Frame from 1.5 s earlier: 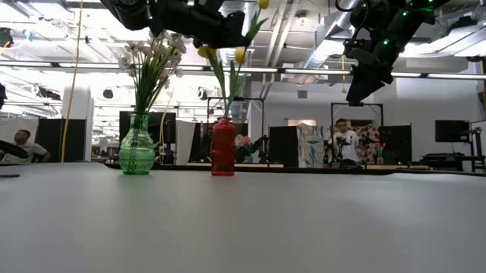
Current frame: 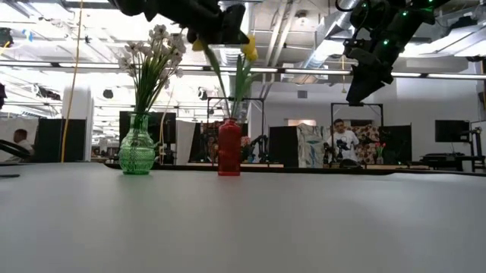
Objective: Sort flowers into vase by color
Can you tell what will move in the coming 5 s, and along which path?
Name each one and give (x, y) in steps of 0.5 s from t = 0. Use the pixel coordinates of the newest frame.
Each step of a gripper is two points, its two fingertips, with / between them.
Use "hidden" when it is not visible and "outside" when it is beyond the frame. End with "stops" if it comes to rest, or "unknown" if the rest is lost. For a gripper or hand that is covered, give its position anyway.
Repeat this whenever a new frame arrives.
robot's left gripper: (240, 42)/(247, 41) (243, 22)/(249, 19) (246, 42)/(251, 37) (253, 25)/(257, 17) (250, 25)/(255, 18) (250, 27)/(255, 21) stops
robot's right gripper: (347, 102)/(353, 104) (347, 102)/(353, 104) (347, 102)/(353, 104) (347, 102)/(353, 104) (337, 95)/(343, 98) (311, 87)/(314, 93) (306, 93)/(307, 99) (283, 102)/(285, 107) (273, 129)/(276, 133) (250, 108)/(254, 114) (241, 99)/(248, 103)

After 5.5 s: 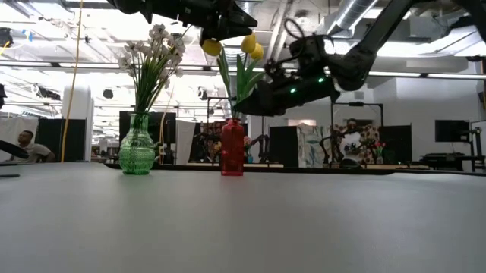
robot's left gripper: (250, 31)/(255, 24) (250, 31)/(255, 24) (250, 31)/(255, 24) (251, 14)/(256, 5) (244, 3)/outside outside (141, 21)/(137, 12) (116, 22)/(109, 11) (91, 34)/(78, 22) (42, 60)/(18, 48) outside
robot's right gripper: (235, 108)/(243, 113) (220, 117)/(230, 120) (224, 122)/(229, 124) (224, 122)/(230, 125) (223, 122)/(231, 126) (223, 122)/(232, 125) (224, 122)/(233, 126) (225, 124)/(236, 126) (225, 124)/(237, 127) (224, 123)/(238, 127) (222, 115)/(237, 118)

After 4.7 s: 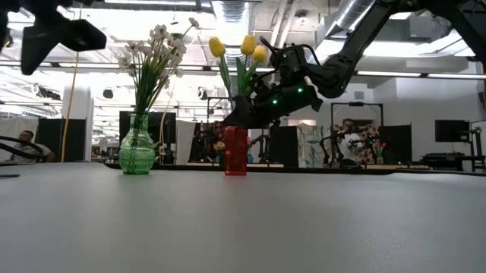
white flower bunch: hidden hidden hidden hidden hidden hidden hidden hidden (23, 165) (75, 109) (141, 38)
robot's left gripper: (24, 72)/outside outside outside outside outside outside outside outside outside outside (123, 81)/(123, 81)
robot's right gripper: (223, 123)/(239, 127) (223, 109)/(238, 113) (243, 112)/(256, 116) (262, 103)/(271, 108) (261, 99)/(268, 105) (261, 99)/(268, 105) (261, 100)/(268, 106) (261, 99)/(268, 106) (268, 92)/(274, 99) (291, 71)/(294, 80) (313, 79)/(314, 90)

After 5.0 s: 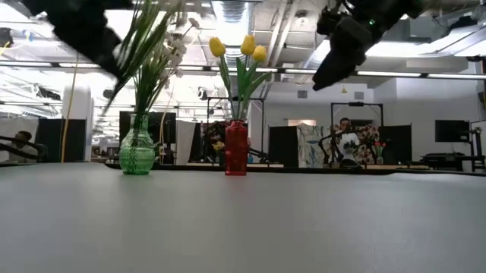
white flower bunch: (141, 38) (130, 19) (119, 3) (112, 3) (105, 12) (107, 19) (112, 27) (118, 35) (130, 45) (138, 66) (140, 74)
robot's left gripper: (123, 81)/(123, 81) (144, 23)/(144, 23) (125, 16)/(125, 16) (121, 24)/(121, 24) (118, 51)/(118, 51) (119, 60)/(119, 60) (124, 66)/(124, 66) (123, 78)/(123, 78) (134, 74)/(135, 74) (133, 87)/(144, 87) (127, 84)/(135, 83)
robot's right gripper: (313, 79)/(314, 90) (319, 93)/(320, 102) (318, 92)/(320, 102) (316, 90)/(318, 100) stops

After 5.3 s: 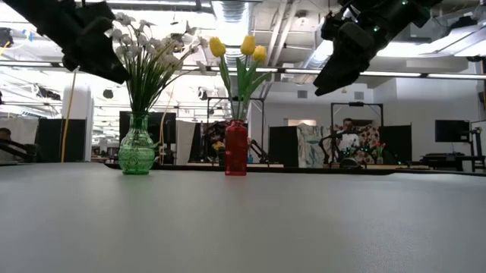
robot's left gripper: (123, 81)/(129, 79) (115, 75)/(117, 69) (105, 71)/(102, 60) (84, 43)/(79, 28) (115, 22)/(108, 7) (126, 27)/(126, 26) (138, 43)/(138, 43) (147, 60)/(147, 60) (128, 68)/(128, 68) (124, 79)/(124, 79) (125, 82)/(125, 82)
robot's right gripper: (314, 85)/(316, 96) (322, 52)/(324, 67) (338, 21)/(337, 42) (350, 2)/(347, 26) (363, 11)/(356, 30) (352, 49)/(351, 51) (343, 62)/(342, 64) (342, 77)/(341, 78) (351, 78)/(350, 78) (366, 77)/(365, 77) (383, 70)/(382, 71)

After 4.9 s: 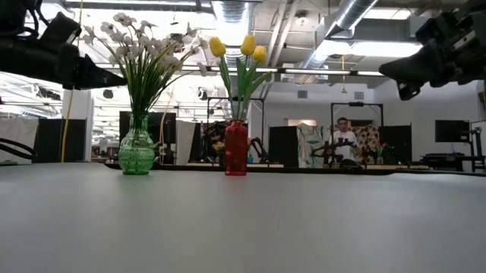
robot's left gripper: (125, 82)/(125, 82) (126, 82)/(126, 82) (125, 80)/(125, 80) (123, 69)/(123, 69) (115, 57)/(115, 57) (124, 65)/(124, 65) (127, 69)/(127, 69) stops
robot's right gripper: (378, 71)/(378, 71) (384, 80)/(383, 81) (379, 74)/(378, 75) stops

